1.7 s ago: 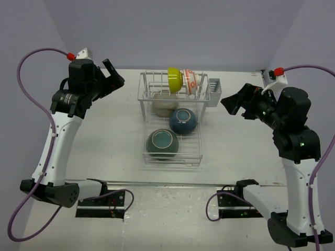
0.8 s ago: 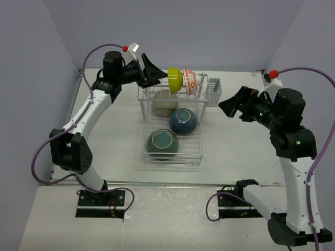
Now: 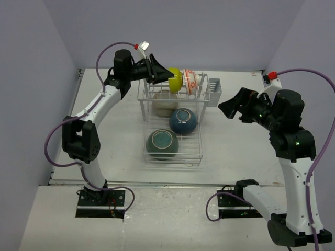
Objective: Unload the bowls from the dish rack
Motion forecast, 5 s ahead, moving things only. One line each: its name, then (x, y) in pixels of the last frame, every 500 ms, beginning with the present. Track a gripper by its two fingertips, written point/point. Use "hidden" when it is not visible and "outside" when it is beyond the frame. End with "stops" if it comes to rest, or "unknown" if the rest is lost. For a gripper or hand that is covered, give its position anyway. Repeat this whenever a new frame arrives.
lime green bowl: (175, 80) (175, 80) (176, 79) (176, 79) (171, 75) (166, 70) (130, 58) (93, 73) (80, 106) (77, 114) (79, 117)
robot's left gripper: (171, 78)/(174, 75) (173, 76)/(175, 74) (176, 75)/(176, 75) (175, 76)/(176, 76) (168, 75)/(168, 75) (162, 67)/(162, 67) (129, 33)/(129, 33) (97, 72)/(97, 72) (89, 105)/(89, 105) (88, 113)/(88, 113) (89, 115)/(89, 115)
robot's right gripper: (220, 105)/(237, 107) (220, 105)/(237, 108) (220, 105)/(237, 108) (219, 105)/(236, 108) (219, 105)/(236, 108) (219, 106)/(236, 108) (218, 106)/(235, 108) (214, 110)/(230, 112) stops

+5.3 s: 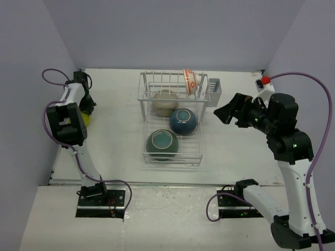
robot's left gripper: (89, 114)/(89, 114) (87, 110)/(92, 108) (134, 52)/(140, 48) (174, 63)/(178, 57) (187, 77)/(191, 71) (186, 80)/(191, 73) (186, 72)/(193, 65) (164, 73)/(175, 67) (136, 67)/(148, 61) (136, 67)/(148, 61) (133, 70)/(145, 63)
robot's right gripper: (216, 111)/(232, 113) (216, 111)/(232, 113) (218, 107)/(235, 110) (221, 110)/(238, 113) (221, 111)/(238, 114) (222, 111)/(239, 114) (219, 102)/(237, 106) (195, 74)/(215, 72) (192, 77)/(211, 72) (189, 78)/(205, 73) (197, 76)/(200, 75)

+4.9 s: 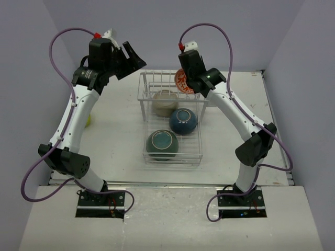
orange patterned bowl: (186, 81) (187, 81) hidden hidden (196, 55) (251, 40) (248, 77) (242, 116) (253, 119) (251, 124) (252, 125)
robot's left gripper: (133, 70)/(145, 63) (132, 69)/(144, 62) (133, 69)/(145, 62) (134, 73)/(146, 66) (135, 73)/(147, 66) (136, 78)/(147, 72) (133, 81)/(145, 75) (128, 87)/(141, 82) (127, 91)/(140, 86) (126, 91)/(139, 86) (126, 94)/(139, 89)
robot's right gripper: (196, 76)/(201, 75) (198, 77)/(199, 77) (199, 76)/(201, 76) (199, 71)/(200, 70) (202, 52)/(203, 52) (263, 40)/(264, 40) (260, 83)/(261, 84) (250, 124)/(250, 125) (258, 128)/(258, 129) (256, 132)/(256, 133) (254, 132)/(258, 137)

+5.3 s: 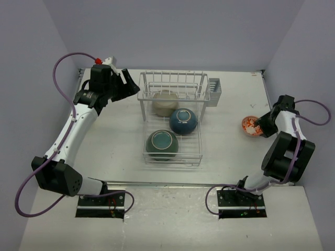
robot's left gripper: (126, 93)/(139, 89) (118, 99)/(132, 94) (124, 109)/(124, 109) (140, 135)/(140, 135) (145, 137)/(145, 137) (150, 140)/(151, 140) (149, 140)/(153, 139) (151, 139)/(152, 138) stops
robot's right gripper: (256, 128)/(261, 135) (255, 109)/(263, 117) (208, 116)/(218, 120) (191, 141)/(191, 141) (184, 141)/(186, 141) (180, 140)/(188, 142) (179, 141)/(187, 143) (178, 141)/(187, 143) (176, 142)/(186, 144) (176, 141)/(186, 144) (171, 141)/(184, 144)

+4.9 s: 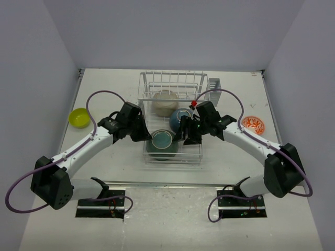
robot's left gripper: (150, 138)/(150, 138) (146, 143)/(146, 143) (143, 142)/(143, 142) (140, 143)/(140, 142) (140, 142)/(142, 142) (143, 143)/(144, 143) stops
robot's right gripper: (173, 141)/(183, 143) (170, 140)/(183, 144) (168, 140)/(181, 144) (168, 140)/(181, 144) (168, 140)/(180, 144) (167, 140)/(181, 144) (167, 143)/(180, 146) (164, 143)/(178, 147) (164, 143)/(178, 147) stops

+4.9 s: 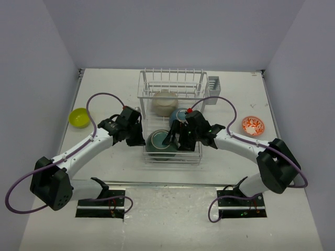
robot's right gripper: (164, 144)/(178, 149) (164, 143)/(178, 148) (163, 141)/(177, 146) (163, 142)/(177, 147) (161, 144)/(174, 149) (161, 145)/(174, 150) stops

